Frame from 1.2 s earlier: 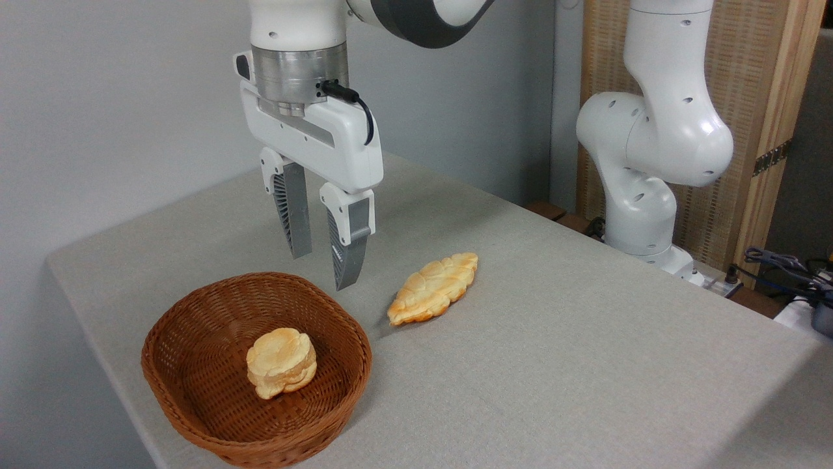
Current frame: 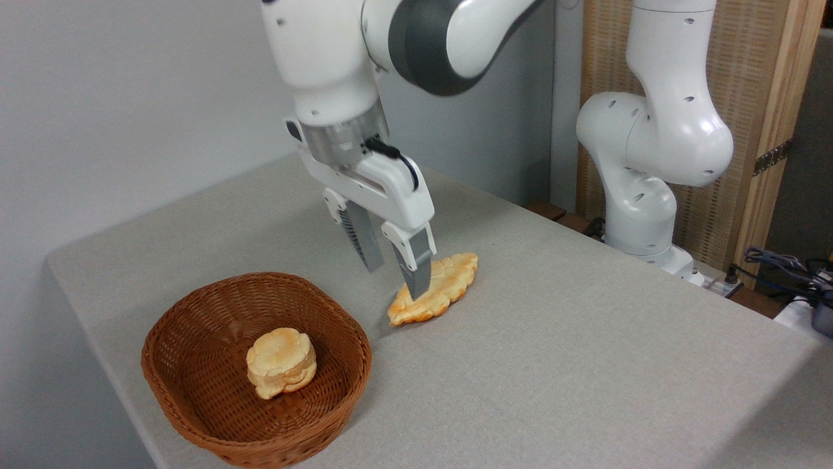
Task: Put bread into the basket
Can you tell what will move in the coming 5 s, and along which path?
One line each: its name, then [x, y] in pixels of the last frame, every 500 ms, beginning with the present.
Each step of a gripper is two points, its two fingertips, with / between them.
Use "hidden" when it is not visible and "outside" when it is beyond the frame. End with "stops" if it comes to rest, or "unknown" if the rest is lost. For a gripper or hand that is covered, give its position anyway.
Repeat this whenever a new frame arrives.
long golden bread loaf: [433, 288] [430, 286] [426, 284] [424, 284] [424, 285] [411, 281] [362, 277] [295, 281] [260, 284] [217, 327] [207, 339]
robot gripper: [374, 271]/[416, 298] [385, 278]/[423, 303] [396, 285]/[429, 308] [400, 289]/[430, 311] [399, 288]/[421, 306] [389, 283]/[404, 294] [341, 276]/[357, 288] [274, 278]/[293, 291] [240, 280]/[263, 293] [224, 271]/[272, 306] [264, 265]/[311, 305]

